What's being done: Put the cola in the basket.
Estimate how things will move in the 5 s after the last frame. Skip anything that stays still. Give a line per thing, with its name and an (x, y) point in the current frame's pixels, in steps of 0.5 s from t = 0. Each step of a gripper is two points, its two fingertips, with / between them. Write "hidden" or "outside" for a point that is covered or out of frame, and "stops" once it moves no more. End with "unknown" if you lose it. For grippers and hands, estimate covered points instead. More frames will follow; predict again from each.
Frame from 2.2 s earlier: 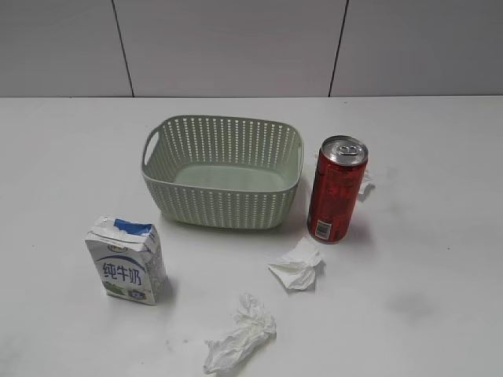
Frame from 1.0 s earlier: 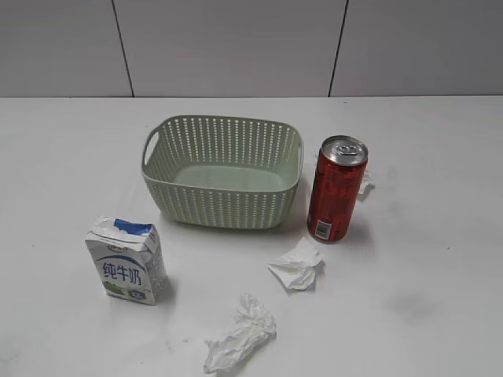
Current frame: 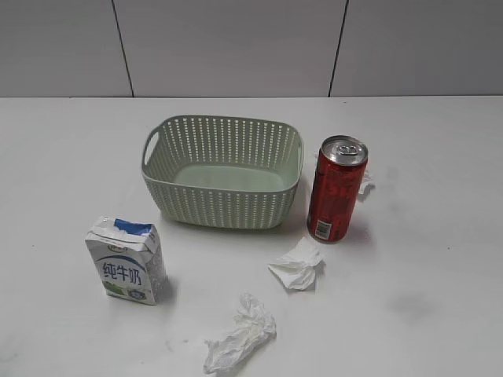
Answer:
red cola can: (337, 189) (337, 189) (337, 189) (337, 189) (337, 189) (337, 189) (337, 189) (337, 189) (336, 189) (335, 188) (333, 153)
robot's right gripper: outside outside outside outside outside (408, 50)/(454, 43) (323, 124)/(367, 116) (323, 161)/(366, 153) (314, 177)/(355, 169) (313, 185)/(353, 177) (325, 189)/(361, 180)

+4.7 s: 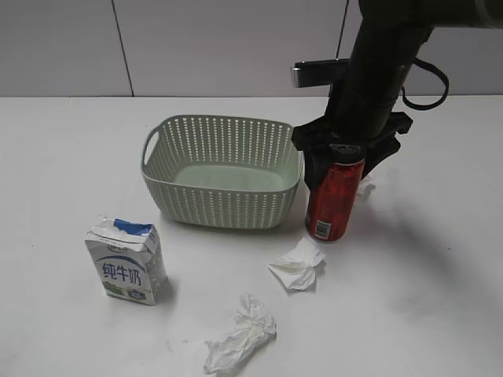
red cola can: (335, 188) (331, 134) (328, 79) (310, 46) (245, 105) (228, 163) (220, 170) stops
robot's right gripper: (313, 186)/(353, 179) (342, 186)/(378, 174) (329, 89)/(366, 77) (296, 27)/(333, 12) (221, 118)/(249, 95) (216, 177)/(236, 152) (206, 181)/(231, 153) (160, 94)/(199, 74) (312, 14)/(352, 15) outside outside

